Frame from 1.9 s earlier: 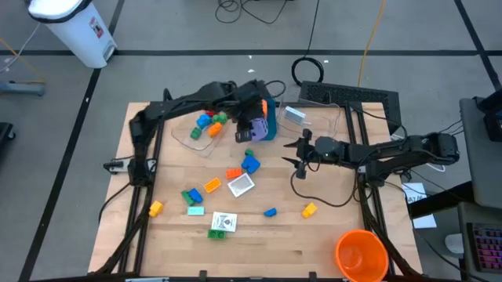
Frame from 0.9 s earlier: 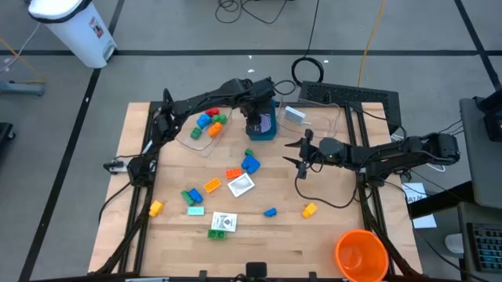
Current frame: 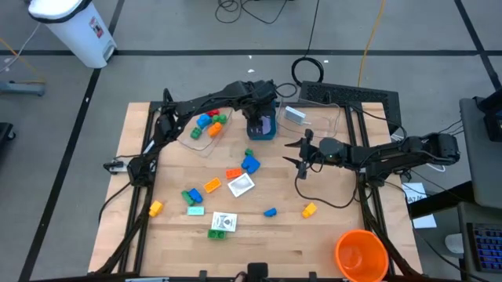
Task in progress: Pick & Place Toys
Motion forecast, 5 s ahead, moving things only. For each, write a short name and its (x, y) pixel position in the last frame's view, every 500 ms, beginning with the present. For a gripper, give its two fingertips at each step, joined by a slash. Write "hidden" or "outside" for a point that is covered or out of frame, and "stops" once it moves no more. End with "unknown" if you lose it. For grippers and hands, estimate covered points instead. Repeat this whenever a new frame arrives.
robot's left gripper: (257, 116)/(258, 124) (261, 113)/(262, 127) (262, 99)/(263, 115) (264, 107)/(263, 120) (284, 131)/(281, 141) (273, 134)/(272, 141) (255, 158)/(254, 164) (253, 160)/(254, 166) (253, 159)/(254, 165) (247, 153)/(248, 160) (246, 153)/(247, 160)

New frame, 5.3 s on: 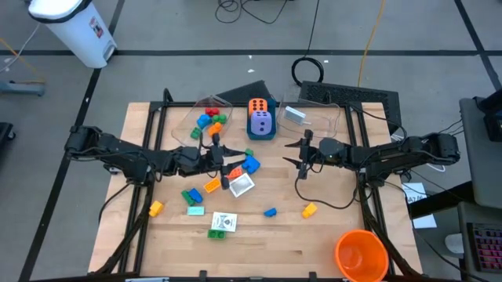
yellow toy block: (310, 210) (310, 210) (310, 210) (310, 210) (310, 210) (310, 210) (310, 210) (309, 208) (306, 204) (305, 201) (304, 199)
robot's right gripper: (282, 157)/(284, 146) (282, 155)/(283, 144) (281, 155)/(283, 144) (281, 167)/(281, 156) (293, 205)/(288, 194) (303, 212)/(297, 202) (310, 213)/(304, 204) (315, 212)/(308, 203) (309, 200)/(303, 191) stops

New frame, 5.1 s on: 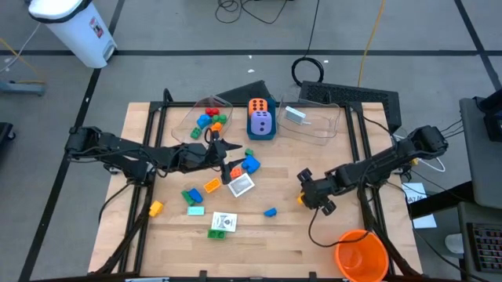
yellow toy block: (304, 198) (303, 196) (302, 195) (301, 193) (299, 192) (298, 191) (297, 191) (296, 190) (291, 187) (280, 179) (275, 177)
robot's left gripper: (243, 146)/(246, 158) (243, 146)/(246, 158) (243, 146)/(246, 158) (243, 146)/(246, 158) (243, 146)/(246, 158) (243, 146)/(246, 158) (243, 146)/(246, 158) (243, 146)/(246, 158) (243, 146)/(246, 158) (246, 148)/(248, 160) (255, 162)/(253, 175)
robot's right gripper: (308, 201)/(301, 192) (306, 198)/(300, 189) (305, 197)/(301, 190) (301, 196)/(298, 190) (298, 194)/(297, 191) (299, 195)/(296, 186) (299, 194)/(295, 183) (299, 196)/(295, 186) (297, 192)/(295, 186) (277, 179)/(276, 172) (277, 181)/(273, 176)

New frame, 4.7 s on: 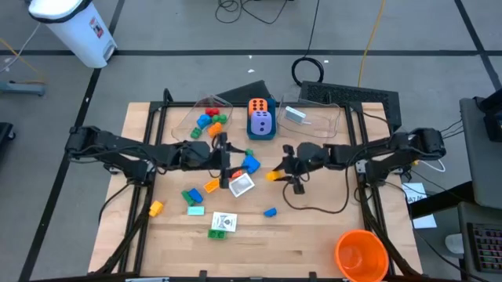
yellow toy block: (274, 175) (276, 178) (278, 180) (274, 179) (269, 177) (264, 175) (241, 155) (218, 134) (205, 121) hidden hidden
robot's left gripper: (248, 153)/(248, 166) (266, 166)/(263, 178) (280, 172)/(274, 183) (279, 177)/(275, 183) (279, 177)/(275, 183) (264, 172)/(261, 178) (226, 133)/(226, 140) (209, 113)/(210, 118) (203, 122)/(204, 126) (202, 128)/(204, 132) (206, 131)/(208, 136)
robot's right gripper: (274, 180)/(272, 173) (278, 180)/(274, 174) (280, 182)/(276, 177) (280, 182)/(276, 177) (281, 183)/(275, 175) (284, 174)/(276, 165) (278, 171)/(273, 162) (276, 175)/(273, 164) (278, 170)/(277, 160) stops

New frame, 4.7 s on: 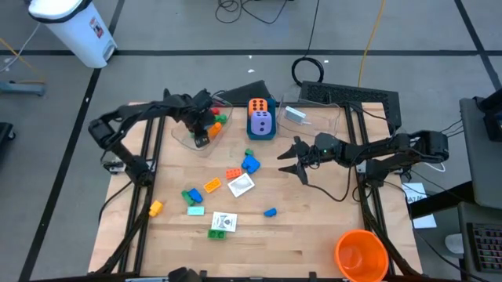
robot's left gripper: (204, 133)/(205, 138) (206, 129)/(208, 134) (205, 126)/(208, 133) (206, 122)/(210, 132) (209, 111)/(212, 122) (198, 97)/(203, 109) (215, 134)/(218, 146) (216, 158)/(218, 172) (178, 179)/(186, 188) (160, 197)/(171, 203) (141, 204)/(155, 207)

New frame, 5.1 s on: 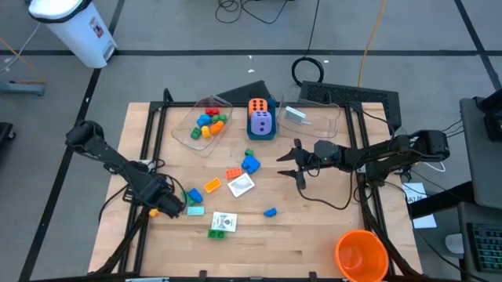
yellow toy block: (156, 209) (156, 209) (165, 211) (168, 211) (169, 211) (169, 211) (191, 197) (218, 179) (235, 174) (251, 179) (259, 179)
robot's left gripper: (141, 203)/(155, 206) (142, 206)/(155, 210) (156, 208)/(168, 213) (165, 205)/(176, 210) (164, 205)/(174, 212) (163, 208)/(170, 213) (182, 206)/(185, 211) (219, 170)/(221, 177) (238, 176)/(238, 182) (252, 180)/(251, 185) (263, 182)/(262, 187)
robot's right gripper: (277, 172)/(276, 161) (277, 172)/(276, 161) (277, 172)/(276, 161) (277, 172)/(276, 161) (277, 172)/(276, 161) (277, 172)/(276, 161) (277, 172)/(276, 161) (276, 171)/(275, 160) (275, 189)/(272, 177) (273, 191)/(268, 180) (272, 191)/(268, 180)

